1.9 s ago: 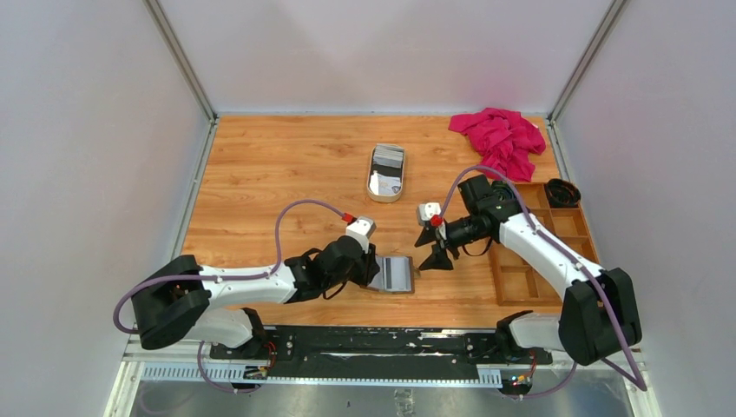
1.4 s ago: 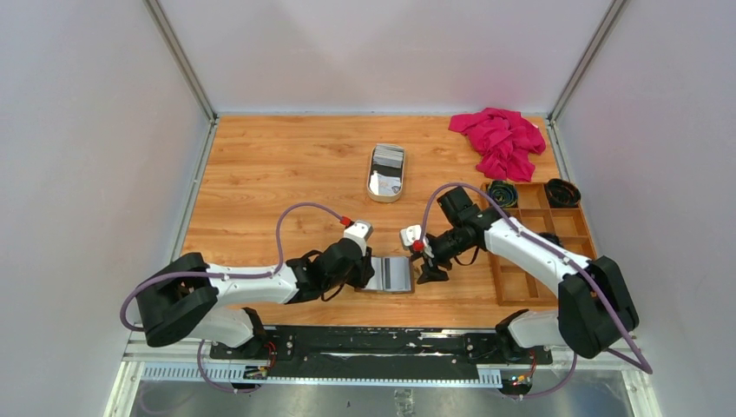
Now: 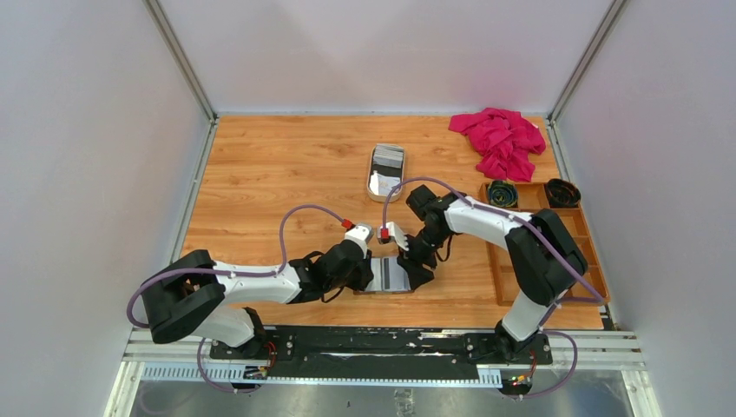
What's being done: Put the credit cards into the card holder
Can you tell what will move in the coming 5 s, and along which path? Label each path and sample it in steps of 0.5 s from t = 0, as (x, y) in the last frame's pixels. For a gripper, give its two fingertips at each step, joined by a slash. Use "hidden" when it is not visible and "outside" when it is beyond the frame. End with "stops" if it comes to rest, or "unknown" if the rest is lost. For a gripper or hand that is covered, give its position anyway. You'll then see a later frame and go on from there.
brown folding card holder: (385, 274) (384, 274) (378, 275) (378, 275) (373, 275) (368, 275) (362, 274) stops
robot's left gripper: (368, 273)/(373, 275) (370, 273)/(375, 275) (371, 274)/(376, 276) (371, 274)/(376, 276) (366, 273)/(376, 277) (357, 270)/(381, 276) (361, 269)/(379, 272) (364, 268)/(373, 270) (359, 270)/(374, 273) (356, 265)/(377, 271) (350, 270)/(367, 272)
robot's right gripper: (411, 288)/(410, 275) (408, 288)/(408, 276) (400, 285)/(402, 277) (394, 285)/(395, 279) (387, 278)/(388, 273) (380, 273)/(381, 271) (378, 272)/(379, 271) (378, 272)/(379, 271) (374, 268)/(376, 267) (365, 258)/(368, 259) (351, 262)/(355, 264)

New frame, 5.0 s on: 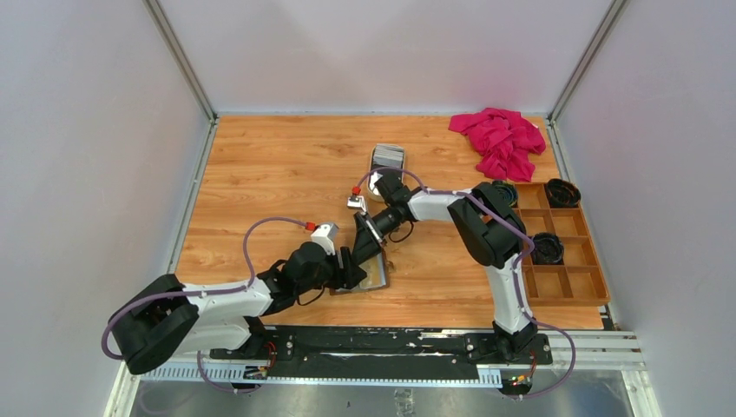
robot's left gripper: (349, 270)/(365, 272) (332, 270)/(351, 271) (306, 253)/(336, 256) (324, 249)/(349, 255) (337, 251)/(360, 257) (343, 253)/(366, 259) stops
robot's right gripper: (351, 262)/(355, 264) (365, 269)/(369, 264) (377, 266)/(377, 257) (389, 265)/(386, 253) (396, 258)/(394, 246) stops

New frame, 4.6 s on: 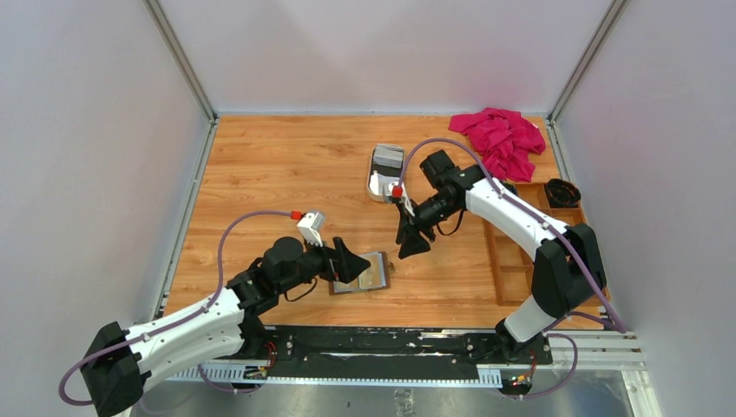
robot's left gripper: (347, 256)/(369, 261) (348, 257)/(370, 262) (348, 256)/(370, 261) (348, 256)/(370, 261) (348, 256)/(370, 262) (349, 257)/(371, 262) (349, 257)/(371, 262) (351, 258)/(373, 263) (351, 258)/(373, 263) (353, 262)/(374, 265) (353, 270)/(371, 272)

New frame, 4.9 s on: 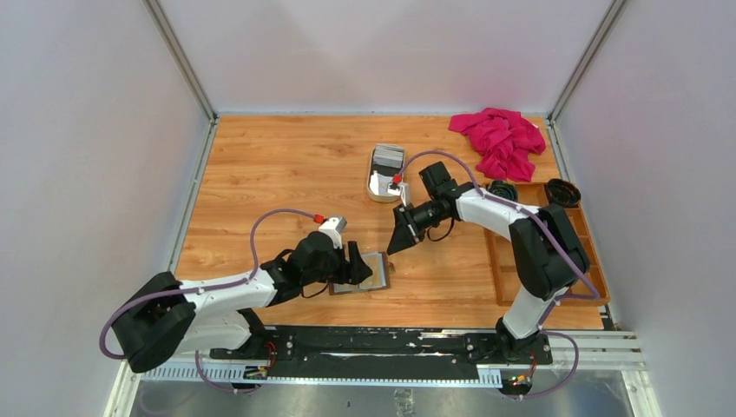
robot's right gripper: (387, 252)/(389, 250) (377, 262)/(380, 261) (377, 266)/(382, 265) (376, 267)/(380, 267) (370, 264)/(373, 265) (366, 264)/(369, 265) (367, 264)/(371, 266) (369, 261)/(373, 263) stops

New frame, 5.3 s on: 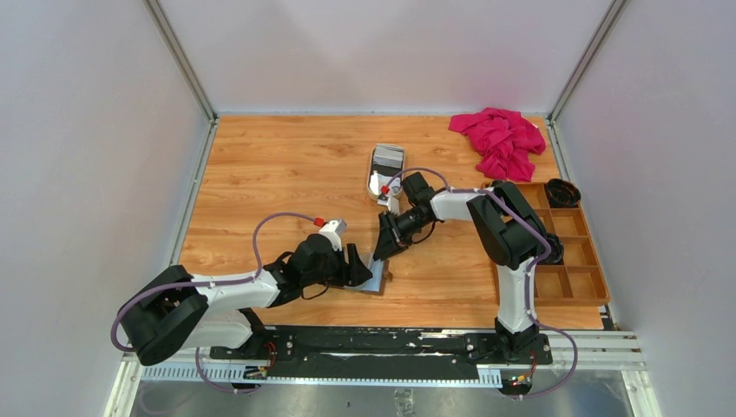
robot's left gripper: (356, 271)/(371, 273) (354, 270)/(368, 271) (344, 268)/(359, 268) (328, 267)/(343, 267) (316, 255)/(339, 258) (311, 253)/(340, 259) (311, 259)/(338, 260) (315, 245)/(343, 247) (324, 186)/(353, 196) (299, 202)/(329, 218) (297, 201)/(327, 217)
robot's right gripper: (374, 258)/(378, 259) (376, 258)/(380, 258) (376, 259)/(381, 259) (376, 259)/(381, 259) (386, 252)/(391, 246) (406, 230)/(410, 208) (408, 253)/(406, 226) (413, 250)/(414, 224) (407, 199)/(411, 178) (387, 180)/(390, 164) (382, 185)/(385, 170)

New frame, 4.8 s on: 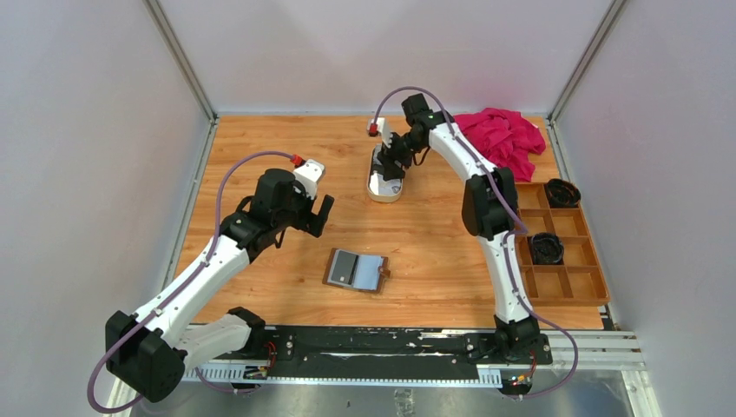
robot's right gripper: (384, 180)/(387, 164) (381, 185)/(383, 173) (380, 176)/(380, 176) (382, 174)/(382, 174) (385, 172)/(386, 170) (384, 185)/(386, 173) (383, 178)/(384, 175) (384, 177)/(385, 174) (385, 176)/(385, 173) (387, 173)/(388, 169) (391, 164)/(394, 156)

